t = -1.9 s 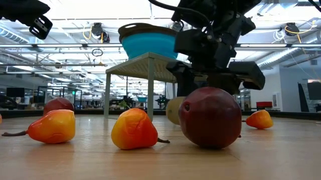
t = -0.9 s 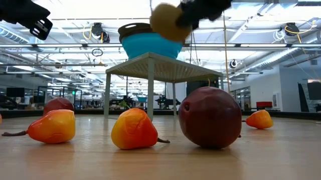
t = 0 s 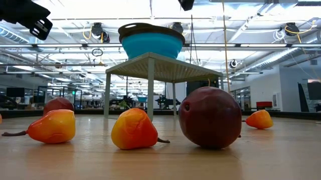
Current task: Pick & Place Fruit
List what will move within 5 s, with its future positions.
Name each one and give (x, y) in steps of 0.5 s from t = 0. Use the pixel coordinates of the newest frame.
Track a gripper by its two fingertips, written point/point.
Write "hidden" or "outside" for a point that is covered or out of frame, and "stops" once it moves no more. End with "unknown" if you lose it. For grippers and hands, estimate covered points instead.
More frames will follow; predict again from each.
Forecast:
tan oval fruit: hidden hidden hidden hidden hidden hidden (153, 3) (154, 20) hidden hidden hidden
robot's left gripper: (49, 13)/(48, 12) (49, 13)/(48, 12) (49, 12)/(48, 12) (49, 12)/(48, 12) (50, 12)/(49, 12) (57, 19)/(57, 18) (59, 20)/(59, 20) stops
robot's right gripper: outside outside outside outside outside outside outside/(154, 9) (154, 17)/(156, 26) (153, 35)/(156, 42) (152, 44)/(155, 50) (151, 41)/(154, 48)

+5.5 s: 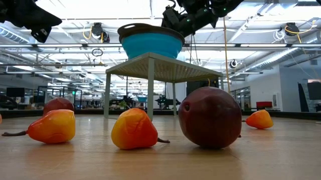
robot's left gripper: (61, 21)/(61, 21) (62, 22)/(61, 21) (62, 22)/(61, 21) (61, 22)/(60, 21) (60, 21)/(59, 20) (64, 16)/(64, 15) (75, 17)/(75, 16) (85, 9)/(84, 8) outside outside outside
robot's right gripper: (150, 40)/(154, 48) (155, 24)/(157, 30) (155, 8)/(155, 8) outside outside outside outside outside (257, 11)/(257, 11) (258, 21)/(258, 21) (259, 21)/(259, 21)

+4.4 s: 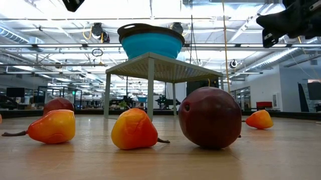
robot's left gripper: outside outside (94, 6)/(94, 6) (67, 50)/(67, 50) (70, 67)/(71, 67) (61, 71)/(73, 69) (55, 76)/(81, 72) (47, 94)/(75, 92) (46, 110)/(74, 107) (54, 111)/(80, 108) (53, 128)/(81, 126)
robot's right gripper: (257, 21)/(257, 21) (259, 21)/(259, 21) (260, 21)/(260, 21) (263, 17)/(263, 17) (263, 16)/(263, 16) (263, 15)/(263, 15) (263, 15)/(263, 15) (263, 13)/(263, 13) stops

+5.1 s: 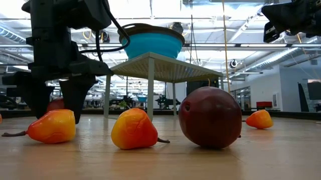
robot's left gripper: (53, 128)/(81, 126) (53, 127)/(79, 126) (56, 127)/(73, 126) (81, 92)/(94, 87) (120, 19)/(127, 3) outside outside outside outside outside outside

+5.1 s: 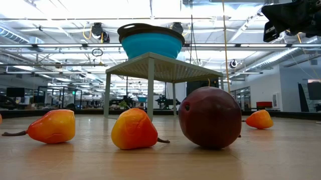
dark red round fruit: hidden hidden (144, 5) (145, 17) (142, 24) hidden hidden hidden hidden hidden hidden
robot's left gripper: outside outside (144, 5)/outside (149, 26)/(154, 21) (146, 34)/(151, 30) (143, 37)/(147, 32) (142, 39)/(146, 34) (142, 42)/(147, 37) (141, 42)/(148, 36) (137, 31)/(145, 23) (130, 4)/outside

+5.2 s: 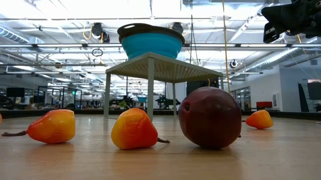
robot's left gripper: outside outside outside (118, 10)/outside (95, 13)/outside (83, 17)/outside (77, 29)/(65, 11) (70, 28)/(54, 10) (67, 32)/(49, 15) (69, 35)/(54, 20) (62, 31)/(46, 17)
robot's right gripper: (263, 12)/(263, 12) (263, 12)/(263, 12) (265, 10)/(265, 10) (259, 8)/(259, 8) (248, 7)/(248, 7) outside outside outside outside (233, 21)/(233, 21) (239, 28)/(239, 28)

